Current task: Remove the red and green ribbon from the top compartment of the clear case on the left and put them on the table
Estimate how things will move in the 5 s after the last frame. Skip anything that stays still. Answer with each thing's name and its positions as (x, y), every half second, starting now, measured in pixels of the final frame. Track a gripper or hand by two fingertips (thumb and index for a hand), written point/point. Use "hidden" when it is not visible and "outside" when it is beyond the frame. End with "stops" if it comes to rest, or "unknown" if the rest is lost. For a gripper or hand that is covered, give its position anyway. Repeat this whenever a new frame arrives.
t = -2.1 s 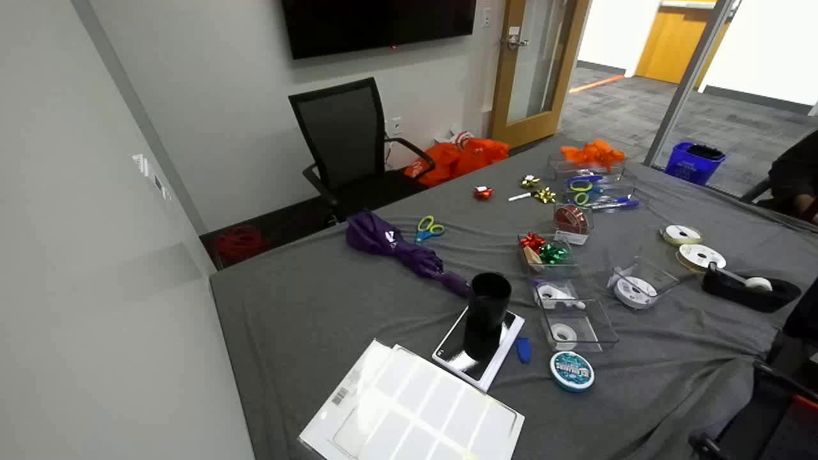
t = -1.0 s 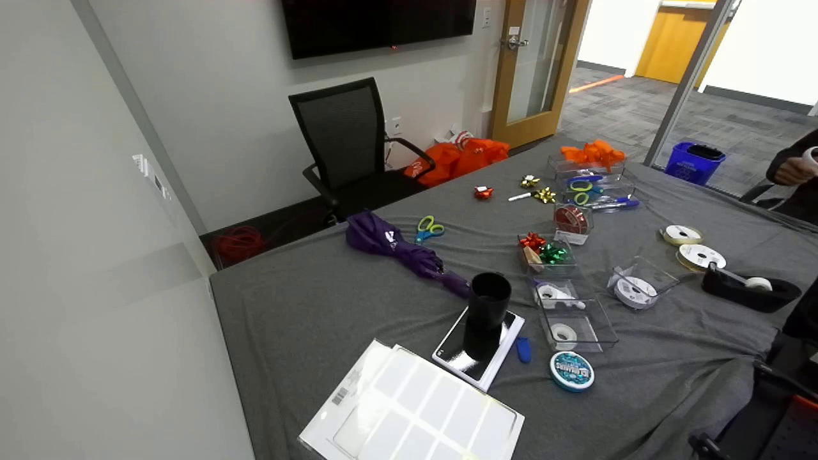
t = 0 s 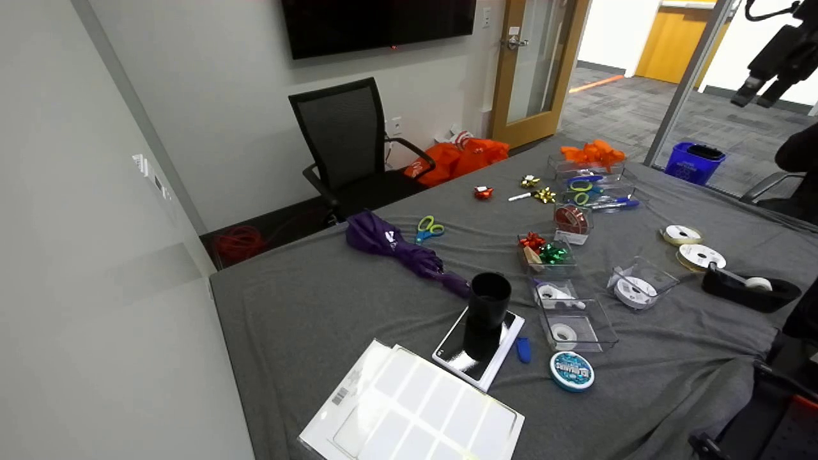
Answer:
white VR controller: hidden (813, 143) (803, 169) (810, 176) hidden (815, 138) hidden hidden hidden hidden hidden
human hand: outside (806, 138)/(817, 147) (794, 162)/(808, 171) (804, 153)/(816, 162) (812, 117)/(817, 127) (809, 136)/(817, 144) (811, 145)/(817, 153) (813, 153)/(817, 162) (814, 158)/(817, 167) (814, 156)/(817, 165) (801, 141)/(804, 152)
gripper: (764, 102)/(742, 102) (661, 131)/(625, 127) (609, 166)/(573, 164) (592, 185)/(558, 188) (590, 185)/(556, 188) (579, 214)/(546, 215) (568, 226)/(537, 226) (556, 238)/(540, 239) (547, 239)/(527, 238) (542, 242)/(527, 240) (534, 241)/(534, 241)

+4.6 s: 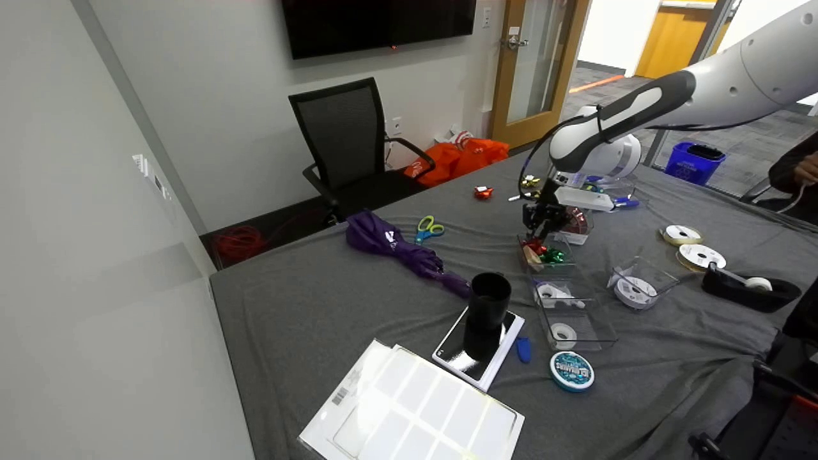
red ribbon bow: (534, 245) (529, 225) (523, 205) (511, 177) (505, 167) (507, 178) (511, 192) stops
white VR controller: hidden hidden (792, 127) (763, 158) (745, 178) (743, 181) hidden hidden hidden hidden hidden
human hand: (814, 156)/(817, 165) (797, 137)/(801, 149) (781, 118)/(786, 134) (752, 147)/(754, 162) (739, 167)/(739, 181) (740, 170)/(740, 183) outside outside outside outside outside
gripper: (540, 242)/(529, 241) (534, 240)/(534, 239) (531, 205)/(531, 204) (515, 160)/(515, 159) (512, 166)/(511, 166) (516, 176)/(510, 169) (521, 183)/(504, 166) (525, 189)/(500, 174) (549, 192)/(519, 184) (581, 209)/(548, 210) (587, 217)/(554, 219)

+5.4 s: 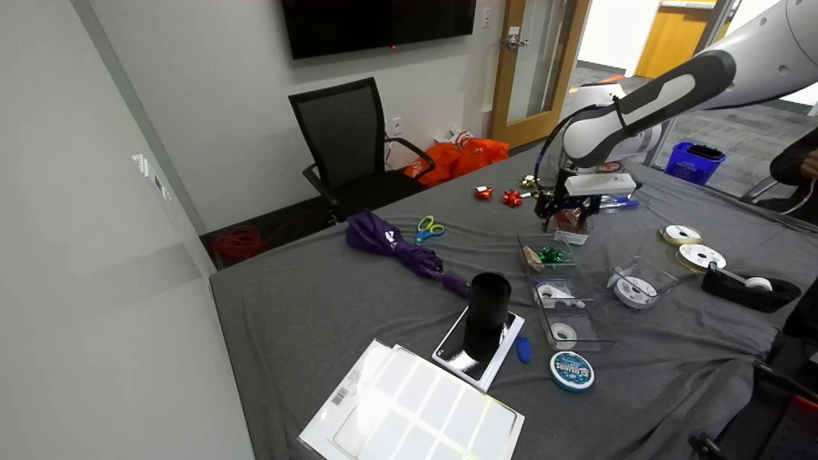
green ribbon bow: (552, 257) (550, 257) (538, 256) stops
human hand: (815, 153)/(817, 164) (814, 156)/(817, 166) (815, 156)/(817, 166) (814, 146)/(817, 156) (812, 139)/(817, 149) (810, 136)/(816, 146) (803, 149)/(814, 160) (799, 159)/(811, 172) (808, 158)/(817, 169) (806, 161)/(817, 172) (806, 148)/(817, 157)
gripper: (578, 227)/(546, 230) (566, 242)/(539, 243) (554, 240)/(544, 240) (550, 241)/(550, 241) (549, 244)/(548, 244) (545, 246)/(544, 246) (540, 240)/(540, 240) (533, 245)/(531, 245) (541, 250)/(523, 247) (539, 250)/(528, 249) (535, 251)/(535, 251)

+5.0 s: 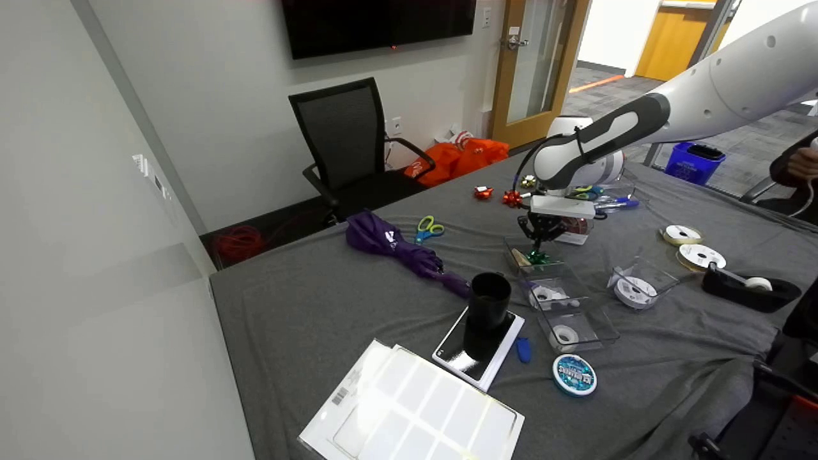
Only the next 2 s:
green ribbon bow: (537, 258) (529, 238) (521, 217) (522, 168) (516, 171)
white VR controller: (815, 149) (805, 133) (794, 116) (737, 141) (736, 165)
human hand: (806, 148)/(817, 157) (792, 128)/(801, 141) (778, 109)/(785, 125) (731, 135)/(725, 149) (730, 160)/(723, 172)
gripper: (535, 251)/(535, 251) (534, 243)/(533, 243) (523, 210)/(523, 210) (529, 160)/(529, 160) (525, 168)/(524, 168)

